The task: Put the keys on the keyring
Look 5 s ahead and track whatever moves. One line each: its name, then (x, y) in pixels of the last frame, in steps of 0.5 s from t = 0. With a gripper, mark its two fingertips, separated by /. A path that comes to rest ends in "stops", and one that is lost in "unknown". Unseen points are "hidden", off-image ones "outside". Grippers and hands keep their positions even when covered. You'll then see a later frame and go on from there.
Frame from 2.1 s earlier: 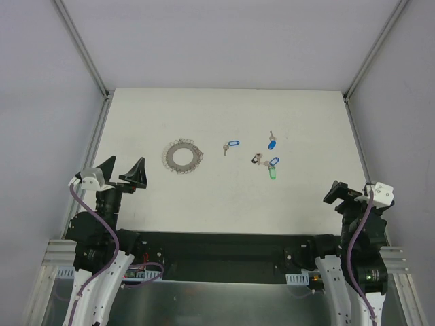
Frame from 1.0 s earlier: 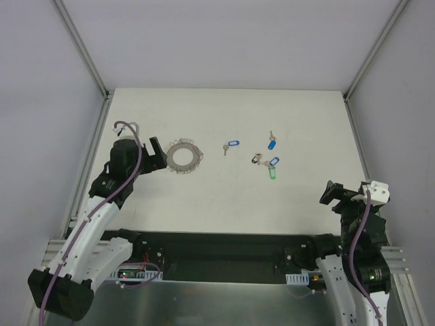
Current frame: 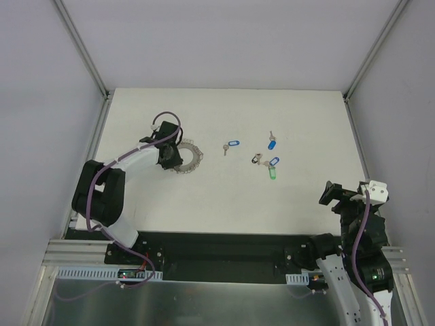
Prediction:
metal ring disc with small keyrings: (182, 156) (183, 158) (184, 159) (195, 173) (205, 184) (209, 185) stops
robot's left gripper: (175, 165)/(179, 164) (176, 166)/(178, 165) (180, 167)/(181, 167) (203, 180)/(203, 180) (218, 196)/(219, 196) (225, 191)/(227, 191) (212, 179)/(231, 176) (172, 155)/(197, 153) (153, 145)/(180, 148) (148, 147)/(176, 151) (148, 147)/(175, 152)
robot's right gripper: (330, 181)/(359, 188) (329, 181)/(358, 187) (329, 181)/(358, 187) (328, 181)/(358, 187) (327, 182)/(356, 187) (323, 182)/(352, 185) (323, 182)/(352, 185) (316, 179)/(344, 180) (262, 185)/(284, 179) (229, 185)/(236, 175) (230, 187)/(232, 181)

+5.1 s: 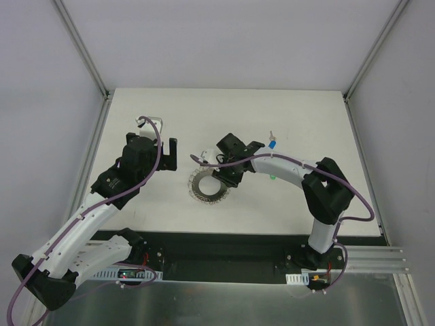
metal ring disc with small keyrings: (209, 185) (209, 185) (210, 185) (215, 184) (218, 182) (228, 189) (233, 195) (221, 196) (217, 195) (223, 196) (226, 198)
robot's left gripper: (148, 147)/(175, 152) (148, 147)/(175, 152) (148, 147)/(176, 152) (150, 148)/(177, 153) (166, 148)/(189, 161) (199, 156)/(209, 181) (217, 170)/(217, 189) (218, 175)/(218, 186) (220, 178)/(220, 184) stops
robot's right gripper: (228, 185)/(230, 180) (228, 186)/(229, 182) (229, 185)/(229, 184) (227, 179)/(227, 179) (222, 169)/(222, 169) (230, 176)/(230, 176) (228, 183)/(228, 183) (223, 184)/(223, 184) stops

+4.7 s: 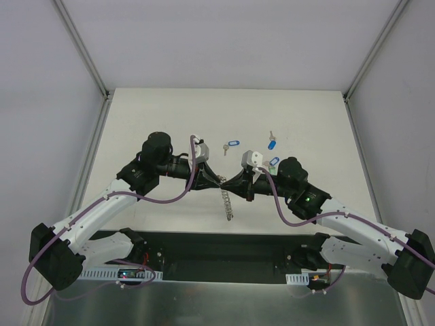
metal ring disc with small keyrings: (226, 198) (226, 198) (222, 198) (219, 195) (215, 191) (199, 185) (196, 182) (196, 183) (191, 185) (192, 185) (194, 183)
robot's left gripper: (222, 181)/(222, 185) (222, 180)/(222, 184) (223, 182)/(223, 184) (224, 183)/(224, 184) (218, 179)/(219, 180) (197, 171)/(197, 171) (191, 172)/(192, 173) stops
robot's right gripper: (220, 186)/(220, 186) (221, 185)/(221, 185) (222, 185)/(222, 185) (221, 185)/(222, 184) (226, 184)/(237, 164) (262, 164)/(284, 159) (266, 171)/(282, 170) (266, 173)/(277, 172) (268, 172)/(276, 172) (266, 179)/(271, 179) (246, 200)/(250, 198)

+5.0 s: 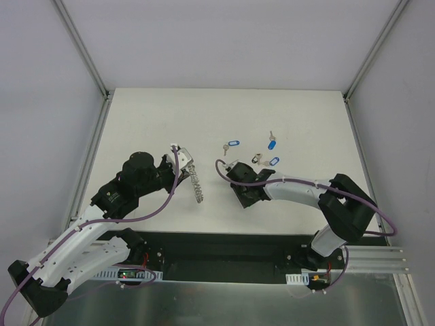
key with green tag: hidden hidden (245, 201) (246, 201) (245, 203) (251, 196) hidden (264, 211) hidden hidden hidden
robot's right gripper: (245, 202)/(250, 199) (241, 194)/(252, 190) (244, 192)/(250, 192) (244, 194)/(248, 194) (244, 195)/(244, 195) (262, 180)/(262, 180) (277, 189)/(277, 189) (261, 203)/(261, 203) (248, 190)/(253, 191) (250, 195)/(260, 196) (238, 202)/(248, 202)

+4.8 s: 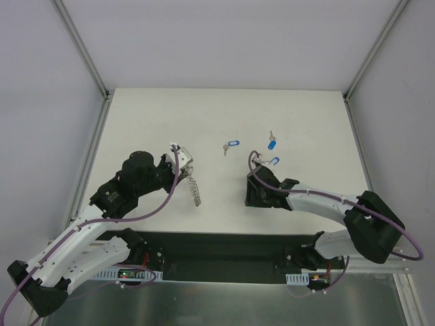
metal ring disc with small keyrings: (192, 185) (201, 161) (214, 140) (224, 134) (219, 139) (210, 155) (201, 166) (198, 166) (198, 163) (199, 164) (208, 172)
key with green tag: hidden hidden (249, 197) (249, 197) (249, 197) (249, 197) (249, 197) (249, 197) (249, 197) (251, 189) (251, 181)
robot's left gripper: (188, 172)/(189, 173) (194, 144)/(194, 145) (215, 119)/(215, 119) (226, 118)/(226, 118) (218, 127)/(218, 128) (207, 142)/(207, 143) (198, 149)/(198, 150) (197, 150)/(198, 150) (197, 150)/(198, 150) (198, 150)/(198, 150) (205, 156)/(205, 156)
robot's right gripper: (246, 202)/(256, 203) (229, 197)/(239, 195) (241, 185)/(250, 181) (244, 188)/(252, 183) (247, 192)/(253, 185) (252, 197)/(255, 190) (249, 195)/(252, 188) (249, 194)/(251, 189) (250, 194)/(250, 193) (253, 187)/(253, 187) (255, 177)/(255, 177)

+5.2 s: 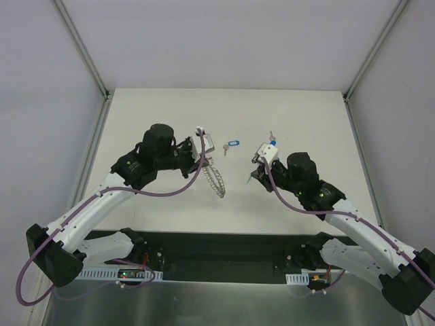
metal ring disc with small keyrings: (213, 177) (215, 194) (218, 194) stops
key with green tag: (250, 178) (236, 179) (231, 181) (229, 183) stops
robot's left gripper: (210, 162)/(211, 162) (215, 182)/(215, 183) (219, 184)/(219, 185) (220, 181)/(220, 182) stops
robot's right gripper: (251, 173)/(251, 173) (237, 174)/(237, 174) (231, 178)/(231, 178) (229, 180)/(229, 180) (228, 180)/(228, 180) stops

